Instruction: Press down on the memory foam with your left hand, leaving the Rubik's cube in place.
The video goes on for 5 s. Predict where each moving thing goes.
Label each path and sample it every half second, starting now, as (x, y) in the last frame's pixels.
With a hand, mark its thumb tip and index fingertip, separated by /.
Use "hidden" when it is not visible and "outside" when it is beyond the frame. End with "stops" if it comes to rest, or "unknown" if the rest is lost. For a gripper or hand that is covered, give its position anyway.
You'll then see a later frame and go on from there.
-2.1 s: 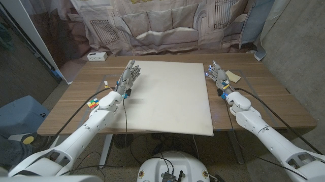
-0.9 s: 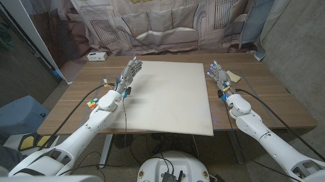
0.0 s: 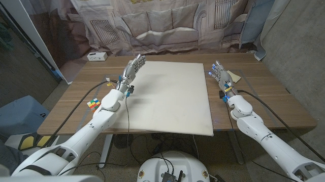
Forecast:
left robot hand: (140, 55)/(144, 56) (145, 56)/(148, 57) (151, 58)/(150, 57) (156, 61)/(154, 58) (160, 63)/(157, 58) (165, 67)/(160, 59) (168, 70)/(162, 61) (170, 72)/(164, 63) (172, 75)/(165, 66) (173, 78)/(166, 68) (174, 80)/(167, 71)
right robot hand: (217, 61)/(213, 65) (219, 61)/(215, 66) (221, 62)/(217, 66) (221, 62)/(217, 67) (221, 62)/(217, 67) (222, 63)/(217, 67) (222, 64)/(218, 68) stops

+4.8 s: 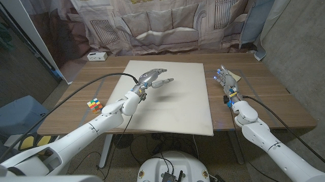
left robot hand: (173, 79)/(167, 70) (174, 82)/(168, 73) (175, 84)/(168, 75) (175, 87)/(169, 78) (176, 89)/(170, 79) (177, 91)/(170, 81) (177, 93)/(171, 82) (177, 94)/(171, 84) stops

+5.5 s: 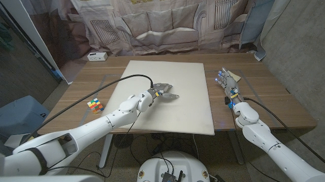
left robot hand: (179, 97)/(172, 86) (179, 97)/(173, 86) (180, 97)/(173, 86) (180, 96)/(173, 86) (179, 95)/(172, 86) (179, 94)/(172, 84) (178, 91)/(171, 82) (178, 89)/(170, 79) (177, 86)/(170, 75) (176, 82)/(168, 74) (174, 79)/(166, 72)

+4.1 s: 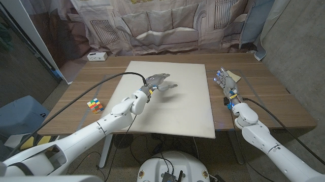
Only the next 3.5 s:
left robot hand: (177, 85)/(170, 75) (175, 82)/(168, 73) (173, 78)/(166, 72) (170, 75)/(164, 70) (167, 71)/(162, 68) (162, 68)/(160, 67) (156, 65)/(157, 66) (150, 62)/(154, 65)

